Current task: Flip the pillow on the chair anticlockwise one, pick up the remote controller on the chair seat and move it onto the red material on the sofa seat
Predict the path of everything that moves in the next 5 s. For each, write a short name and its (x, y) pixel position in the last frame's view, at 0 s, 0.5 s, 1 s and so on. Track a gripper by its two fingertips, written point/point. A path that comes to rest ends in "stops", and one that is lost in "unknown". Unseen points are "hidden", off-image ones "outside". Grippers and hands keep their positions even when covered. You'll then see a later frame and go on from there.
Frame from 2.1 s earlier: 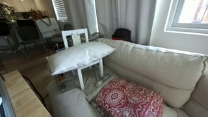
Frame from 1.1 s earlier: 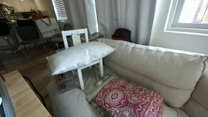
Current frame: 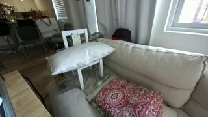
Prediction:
white pillow: (79, 56) (79, 56) (79, 56) (79, 56) (79, 56) (79, 56) (79, 56) (79, 56) (76, 52) (74, 49) (74, 48)
gripper: (89, 2)/(79, 1) (90, 9)/(79, 6) (93, 34)/(84, 28) (92, 46)/(84, 38) (92, 48)/(85, 39) (96, 57)/(91, 48) (100, 60)/(96, 51) (98, 57)/(96, 52) (94, 49)/(94, 48) (91, 41)/(90, 40) (92, 43)/(92, 42)

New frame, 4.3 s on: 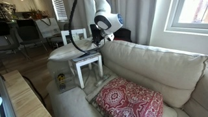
white pillow: (74, 49) (74, 49) (73, 48) (69, 44) (66, 41) (66, 40) (66, 39) (66, 38) (67, 37) (68, 39) (69, 40)
gripper: (92, 43)/(92, 42) (92, 43)/(91, 42) (90, 39)/(90, 38) (83, 30)/(83, 29) (80, 26)/(79, 25) (79, 23)/(79, 22) (79, 23)/(79, 22) (77, 23)/(77, 22) (77, 20)/(77, 19) (79, 23)/(79, 22) (78, 24)/(78, 22)

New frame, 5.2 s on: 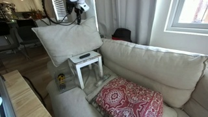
gripper: (78, 25)/(78, 21) (79, 22)/(77, 16) (81, 19)/(78, 13) (84, 26)/(81, 22) (84, 26)/(80, 22) (84, 39)/(80, 35) (88, 47)/(84, 42) (89, 50)/(84, 45) (90, 55)/(85, 52) (90, 56)/(85, 53) (91, 58)/(87, 55)

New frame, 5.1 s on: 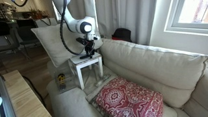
black remote controller: (85, 57) (85, 57) (85, 58) (86, 58) (87, 58) (94, 61) (96, 62) (98, 65) (109, 78) (115, 84) (117, 87)
gripper: (91, 58)/(87, 56) (91, 58)/(89, 57) (91, 58)/(88, 55) (89, 59)/(86, 57) (90, 59)/(88, 58) (97, 63)/(96, 61) (98, 64)/(97, 62) (102, 67)/(100, 65) (114, 80)/(111, 78) (118, 86)/(115, 84) (122, 87)/(117, 84)

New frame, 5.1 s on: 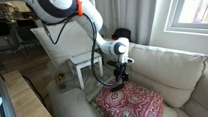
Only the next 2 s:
gripper: (123, 85)/(117, 82) (123, 73)/(115, 69) (118, 65)/(110, 61) (111, 58)/(103, 54) (108, 57)/(99, 52)

